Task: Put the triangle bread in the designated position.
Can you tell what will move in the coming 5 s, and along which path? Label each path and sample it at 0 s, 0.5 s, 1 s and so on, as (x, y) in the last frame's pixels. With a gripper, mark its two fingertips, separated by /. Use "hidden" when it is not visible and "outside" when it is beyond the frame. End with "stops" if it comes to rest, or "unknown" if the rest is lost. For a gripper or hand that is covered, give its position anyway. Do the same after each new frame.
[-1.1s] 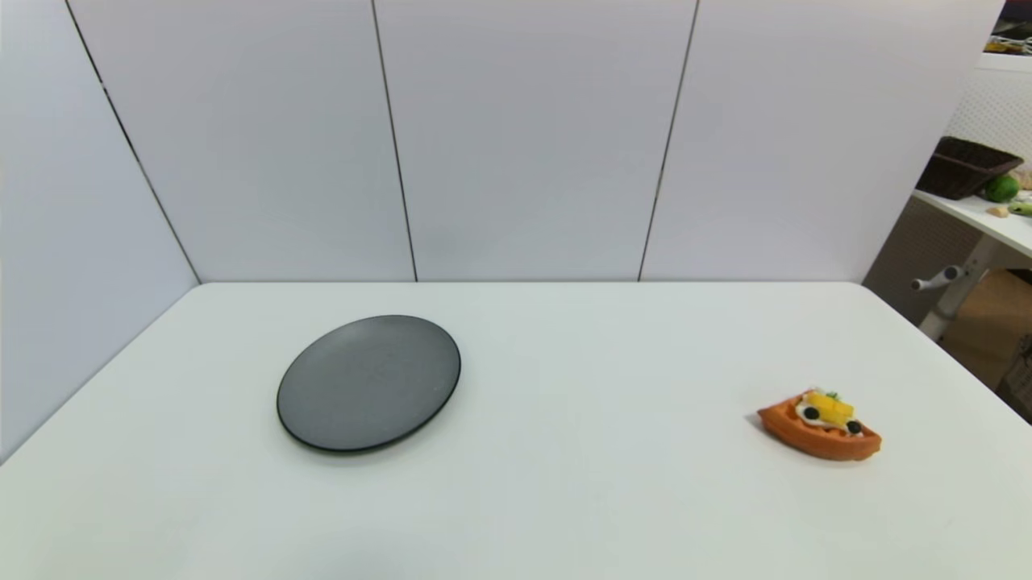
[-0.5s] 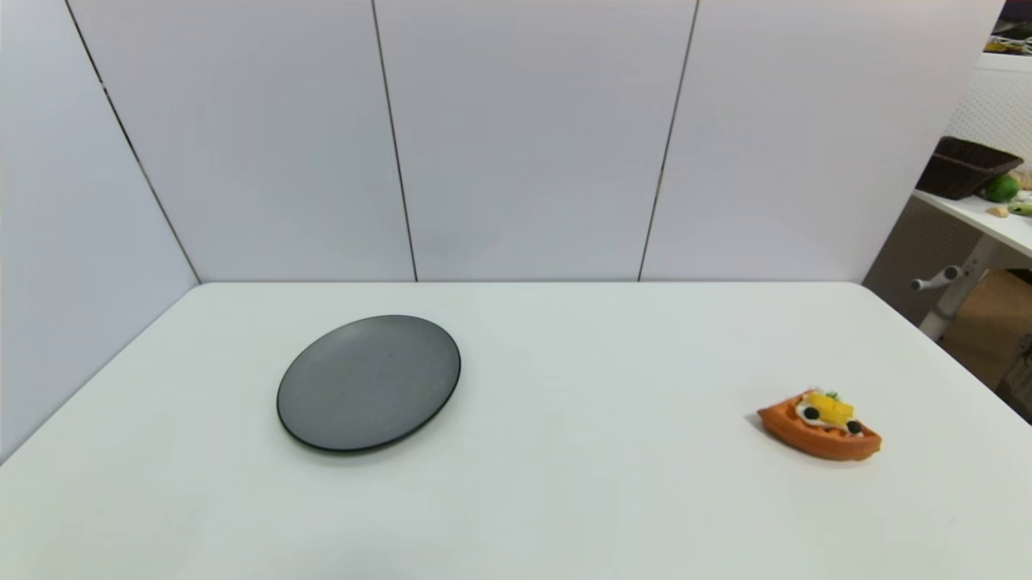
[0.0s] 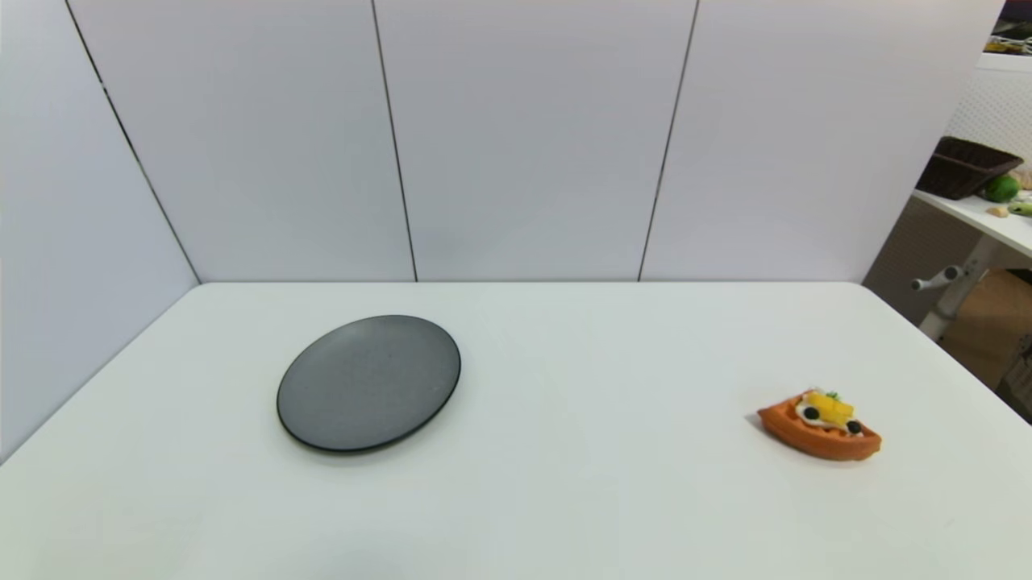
triangle waffle bread with fruit topping: (819, 427) (819, 427) (819, 427) (819, 427) (819, 427) (819, 427) (819, 427) (819, 427) (821, 425) (782, 371) (635, 258)
robot's right gripper: outside outside outside (1023, 505)/outside (895, 418)/(987, 377) (842, 413)/(907, 365) (842, 456)/(889, 400) (820, 452)/(862, 401) (822, 455)/(842, 429) (790, 371)/(810, 348) (622, 273)/(635, 242)

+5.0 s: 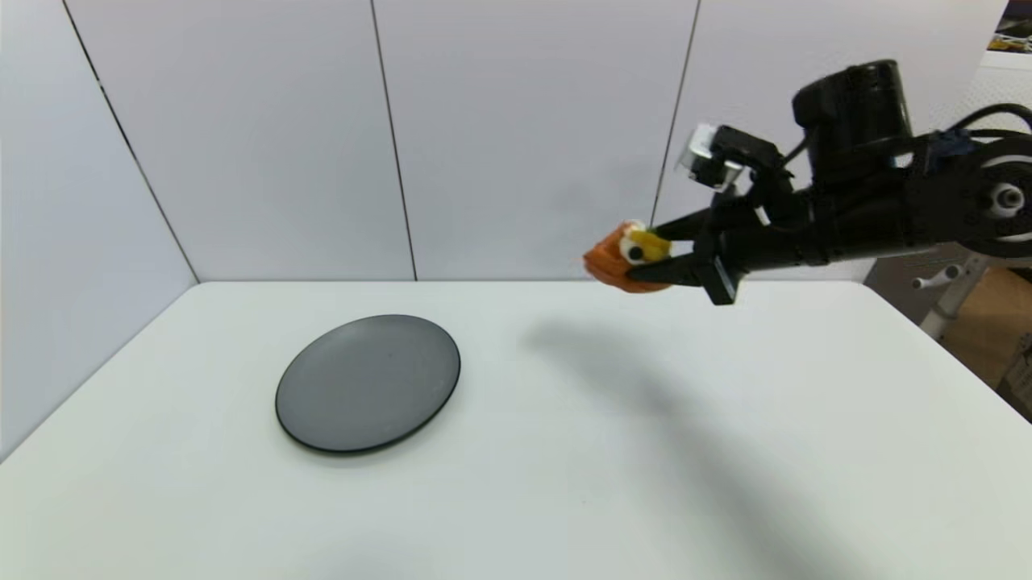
triangle waffle bread with fruit topping: (635, 258) (428, 307) (314, 412) (309, 458) (305, 504) stops
robot's right gripper: (622, 273)/(635, 242) (394, 322)/(409, 272) (311, 463)/(330, 404) (296, 536)/(315, 474) (286, 566)/(320, 472) (273, 532)/(337, 424) (540, 322)/(600, 292) (855, 281)/(959, 270) outside outside outside

